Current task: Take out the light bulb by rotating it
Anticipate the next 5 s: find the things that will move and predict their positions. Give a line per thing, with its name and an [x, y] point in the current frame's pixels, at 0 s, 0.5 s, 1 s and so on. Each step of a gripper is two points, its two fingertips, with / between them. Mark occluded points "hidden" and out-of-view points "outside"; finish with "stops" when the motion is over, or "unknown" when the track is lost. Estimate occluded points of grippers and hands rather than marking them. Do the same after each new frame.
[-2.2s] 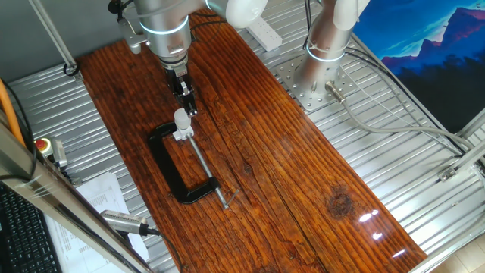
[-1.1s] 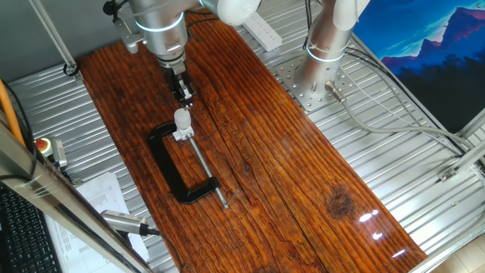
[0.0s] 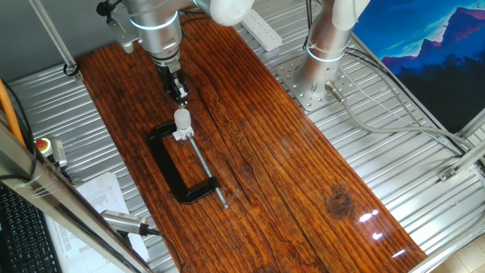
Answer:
gripper: [180, 104]/[179, 102] [180, 108]/[176, 104] [181, 114]/[175, 106] [183, 116]/[173, 105] [183, 119]/[172, 107] [188, 120]/[177, 108] stops

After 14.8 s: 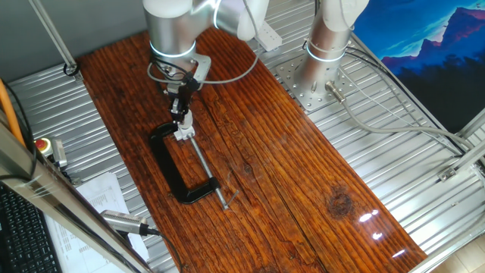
gripper: [185, 111]/[181, 122] [185, 111]/[182, 122] [184, 110]/[182, 122] [184, 111]/[182, 122] [184, 111]/[182, 122] [185, 111]/[181, 122] [185, 111]/[181, 122] [184, 111]/[182, 122] [184, 108]/[180, 125] [183, 106]/[176, 126] [183, 108]/[170, 126]

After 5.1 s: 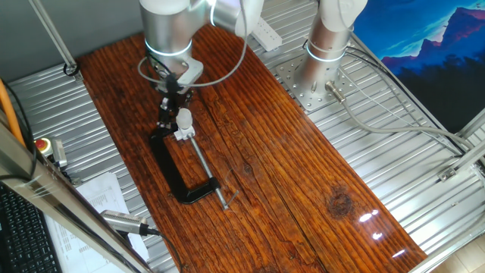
gripper: [184, 108]/[169, 126] [189, 107]/[162, 122] [191, 111]/[159, 115] [190, 117]/[160, 108] [184, 121]/[166, 106] [182, 122]/[168, 105] [183, 125]/[170, 107] [184, 126]/[172, 108] [183, 126]/[175, 108] [183, 125]/[177, 110] [186, 124]/[179, 110]

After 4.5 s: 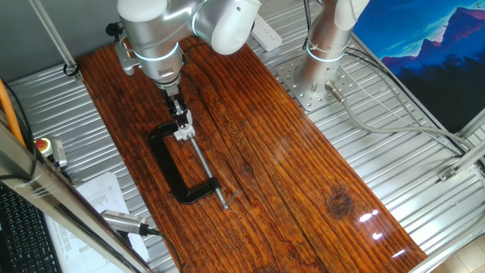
gripper: [183, 125]/[177, 110] [186, 124]/[179, 110] [185, 125]/[179, 110] [186, 124]/[180, 110] [185, 123]/[180, 112] [185, 122]/[180, 112] [186, 122]/[179, 112] [187, 121]/[178, 113] [188, 120]/[177, 114] stops

